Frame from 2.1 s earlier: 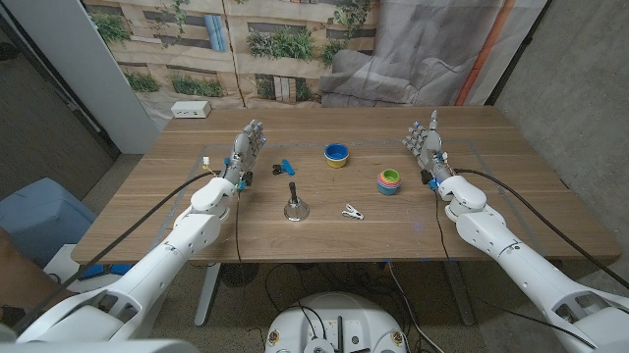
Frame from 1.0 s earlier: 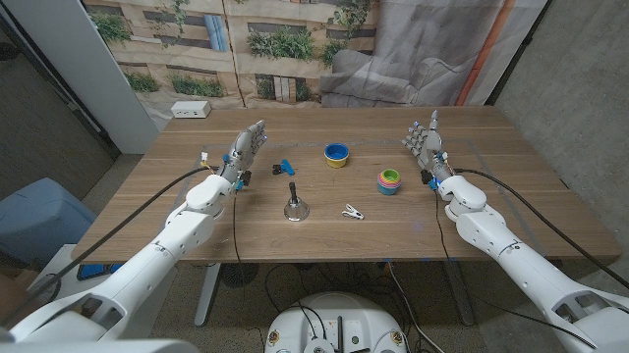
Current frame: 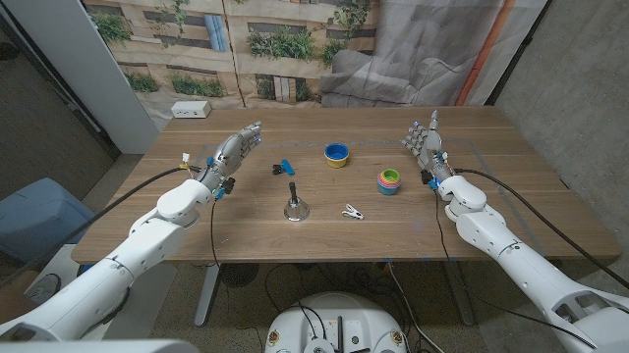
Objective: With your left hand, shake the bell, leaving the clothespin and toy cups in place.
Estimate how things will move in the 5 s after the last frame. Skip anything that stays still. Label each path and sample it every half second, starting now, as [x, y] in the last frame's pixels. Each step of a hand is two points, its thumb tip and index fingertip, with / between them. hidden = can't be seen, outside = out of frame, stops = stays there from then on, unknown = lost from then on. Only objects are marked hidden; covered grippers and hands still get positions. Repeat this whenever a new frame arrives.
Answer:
left robot hand: [258, 124]/[259, 126] [264, 133]/[265, 130] [269, 147]/[271, 136] [272, 160]/[274, 143] [276, 175]/[280, 153] [281, 188]/[286, 164] [290, 197]/[295, 172] [295, 201]/[298, 176] [296, 201]/[299, 179] [295, 199]/[298, 182] [298, 199]/[300, 186]

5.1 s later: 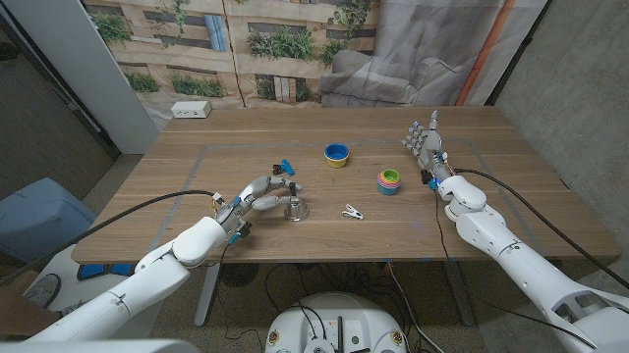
silver bell with black handle: [296, 205] [296, 205] [296, 204] [296, 200] [301, 189] [303, 185] [301, 185] [299, 186] [299, 186] [302, 185] [304, 182]
left robot hand: [299, 199]/[301, 186] [298, 198]/[297, 188] [298, 196]/[295, 188] [298, 192]/[295, 185] [302, 179]/[298, 172] [304, 176]/[300, 168] [301, 175]/[297, 168] [297, 173]/[294, 168] [297, 171]/[293, 167] [300, 171]/[295, 166] [303, 169]/[298, 163]

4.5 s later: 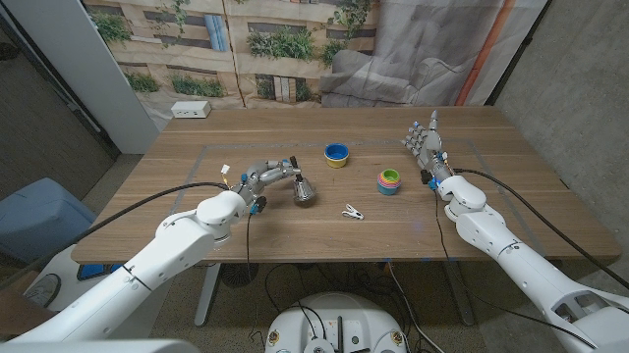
silver bell with black handle: [302, 185] [304, 182] [305, 178] [304, 175] [306, 172] [305, 171] [304, 175] [308, 184] [310, 190] stops
left robot hand: [300, 171]/[295, 166] [303, 169]/[298, 163] [306, 168]/[302, 161] [305, 170]/[303, 160] [307, 170]/[308, 160] [307, 167]/[306, 158] [306, 165]/[302, 158] [307, 172]/[302, 167] [309, 176]/[303, 171] stops

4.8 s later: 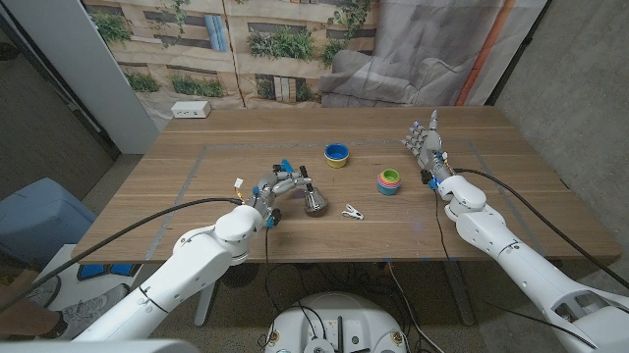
silver bell with black handle: [313, 196] [312, 187] [310, 179] [310, 174] [310, 174] [307, 176] [304, 178] [300, 178] [297, 180] [295, 183] [293, 185]
left robot hand: [312, 180]/[305, 176] [311, 176]/[306, 169] [311, 171]/[308, 163] [312, 169]/[311, 160] [311, 171]/[312, 161] [309, 169]/[306, 161] [305, 169]/[300, 162] [300, 169]/[296, 162] [297, 170]/[292, 164] [295, 173]/[290, 166] [294, 176]/[289, 170]

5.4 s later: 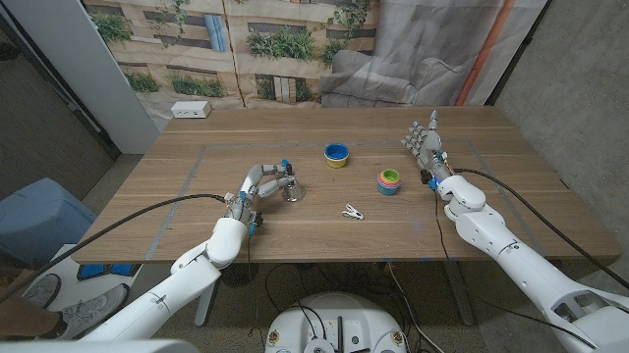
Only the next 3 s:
left robot hand: [293, 178]/[289, 172] [291, 180]/[287, 172] [291, 181]/[287, 170] [295, 182]/[290, 165] [296, 179]/[290, 159] [290, 165]/[285, 148] [285, 153]/[280, 142]

